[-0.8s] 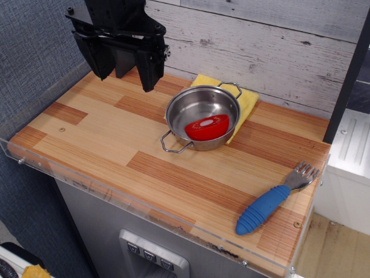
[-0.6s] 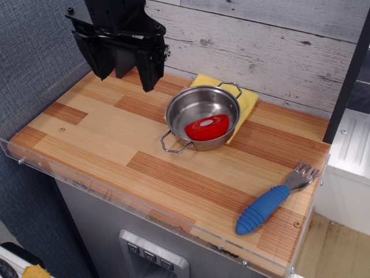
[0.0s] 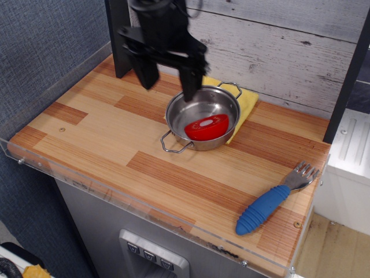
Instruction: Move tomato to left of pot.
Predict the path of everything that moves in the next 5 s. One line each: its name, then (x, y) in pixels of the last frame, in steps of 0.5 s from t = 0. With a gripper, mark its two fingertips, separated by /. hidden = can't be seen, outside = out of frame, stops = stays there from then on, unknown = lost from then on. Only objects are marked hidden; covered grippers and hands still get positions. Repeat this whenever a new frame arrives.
red tomato half: (207, 128) (207, 128) (207, 127) (209, 126) (206, 122) (201, 118) (197, 115) (169, 82) (140, 78) (131, 91) (127, 97)
black robot gripper: (148, 89)/(188, 101) (159, 114)/(196, 128) (169, 119)/(205, 132) (188, 115)/(222, 128) (192, 113)/(225, 126) (191, 113)/(224, 126) (190, 112)/(222, 126) (160, 77)/(195, 92) (130, 74)/(164, 87) (119, 69)/(154, 82) (111, 47)/(150, 58)

